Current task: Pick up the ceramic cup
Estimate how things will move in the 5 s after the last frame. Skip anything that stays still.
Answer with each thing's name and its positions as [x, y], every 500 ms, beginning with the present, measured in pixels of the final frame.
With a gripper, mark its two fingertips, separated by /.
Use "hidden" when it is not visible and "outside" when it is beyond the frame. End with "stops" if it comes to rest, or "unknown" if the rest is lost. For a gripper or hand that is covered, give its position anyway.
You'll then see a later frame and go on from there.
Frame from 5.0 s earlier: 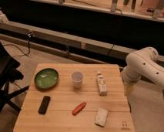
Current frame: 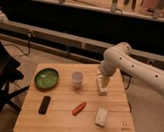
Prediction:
robot's right gripper: [102, 87]/[98, 69] [98, 87]/[94, 69] [95, 87]/[90, 70] [92, 87]/[86, 71] [90, 88]/[84, 72] [89, 88]/[83, 72] [87, 89]/[81, 74] [87, 90]/[80, 75] [86, 91]/[79, 76] stops

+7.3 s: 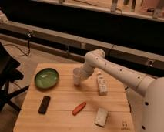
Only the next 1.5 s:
translucent plastic cup: [78, 77] [79, 73] [79, 70] [79, 68]
robot's right gripper: [81, 80]/[80, 79] [83, 77]/[82, 76] [83, 75]/[82, 73] [83, 73]/[82, 71]

